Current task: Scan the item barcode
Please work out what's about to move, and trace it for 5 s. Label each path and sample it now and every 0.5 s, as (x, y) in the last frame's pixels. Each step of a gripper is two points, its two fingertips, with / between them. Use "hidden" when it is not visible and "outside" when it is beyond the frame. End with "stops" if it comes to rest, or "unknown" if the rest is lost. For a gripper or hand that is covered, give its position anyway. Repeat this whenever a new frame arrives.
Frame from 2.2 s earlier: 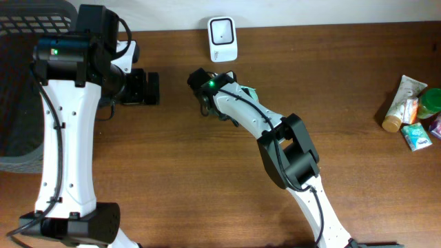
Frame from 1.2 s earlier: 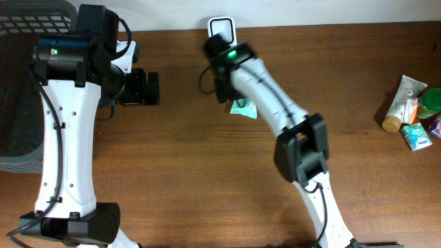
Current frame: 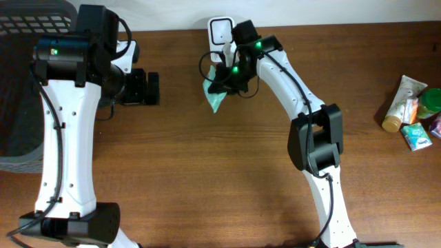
teal wipes packet: (216, 90) (225, 103) (225, 103) (225, 106) (225, 109) (224, 108) (218, 103) (217, 100) (223, 98) (224, 98) (218, 97)
right gripper: (210, 90)/(216, 81) (225, 92)/(245, 95) (225, 85)/(234, 86) (220, 97)/(232, 97) (213, 106)/(229, 105) (205, 102)/(222, 106) (220, 94)/(214, 124) (216, 95)/(217, 102) (240, 92)/(231, 84) (242, 95)/(234, 85) (222, 91)/(223, 83)

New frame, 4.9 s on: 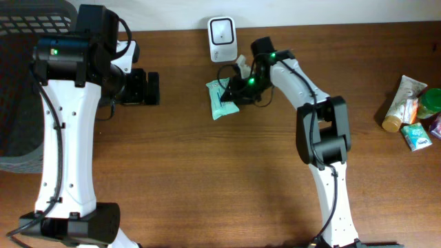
teal wipes packet: (222, 99) (210, 94) (210, 94) (213, 86) (232, 41) (242, 32) (378, 65) (378, 102) stops
right gripper: (222, 100)/(227, 90) (219, 73)/(213, 67) (204, 91)/(206, 76) (209, 88)/(212, 80) (230, 46)/(231, 42) (240, 38)/(240, 33) (385, 63)/(384, 57) (405, 94)/(390, 80) (395, 103)/(383, 85) (352, 202)/(351, 169) (335, 197)/(347, 173)

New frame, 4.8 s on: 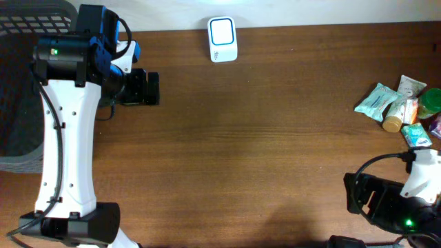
left gripper: (102, 98)/(154, 98) (102, 98)/(154, 98) (102, 98)/(154, 98) (102, 98)/(154, 98) (102, 98)/(154, 98) (102, 98)/(154, 98) (102, 98)/(155, 98) (104, 96)/(156, 96) (106, 95)/(158, 95) (118, 127)/(167, 127) (125, 146)/(170, 148)
right gripper: (349, 208)/(346, 175) (307, 174)/(350, 169) (296, 161)/(337, 147) (307, 145)/(352, 138) (308, 146)/(352, 142) (309, 147)/(351, 145) stops

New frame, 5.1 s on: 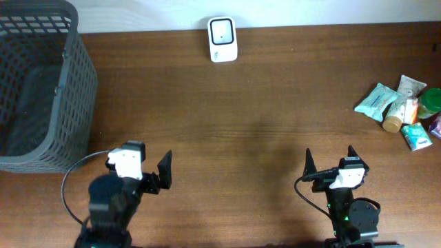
left gripper: (126, 149)/(170, 151) (119, 149)/(160, 152) (116, 151)/(157, 153) (114, 153)/(154, 154) (111, 155)/(151, 154) stops

